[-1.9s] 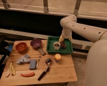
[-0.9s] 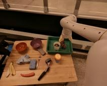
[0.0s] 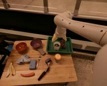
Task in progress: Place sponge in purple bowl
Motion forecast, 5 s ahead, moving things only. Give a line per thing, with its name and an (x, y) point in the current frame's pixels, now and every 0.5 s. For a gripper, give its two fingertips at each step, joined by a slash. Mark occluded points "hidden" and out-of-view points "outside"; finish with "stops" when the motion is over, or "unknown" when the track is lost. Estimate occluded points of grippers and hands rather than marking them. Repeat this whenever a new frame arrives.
robot's right gripper: (54, 42)/(65, 41) (44, 46)/(55, 44) (41, 49)/(52, 47) (38, 52)/(49, 49) (31, 58)/(43, 54) (29, 60)/(40, 55) (26, 61)/(37, 55) (24, 63)/(35, 57) (27, 65)/(37, 59) (29, 65)/(37, 61) (32, 64)/(35, 63)

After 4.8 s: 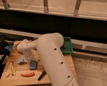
blue sponge: (33, 65) (33, 64) (34, 56) (36, 46) (36, 43) (33, 42) (30, 40) (33, 40) (36, 39) (36, 39) (36, 40)
robot's right gripper: (32, 65)/(36, 62) (32, 63)/(35, 62) (33, 56)/(37, 54) (36, 45)/(39, 45) (36, 41)/(39, 41) (35, 40)/(38, 40) (30, 39)/(33, 38) (33, 38)/(36, 37) (34, 38)/(40, 37) (34, 38)/(40, 37) (33, 39)/(41, 37)

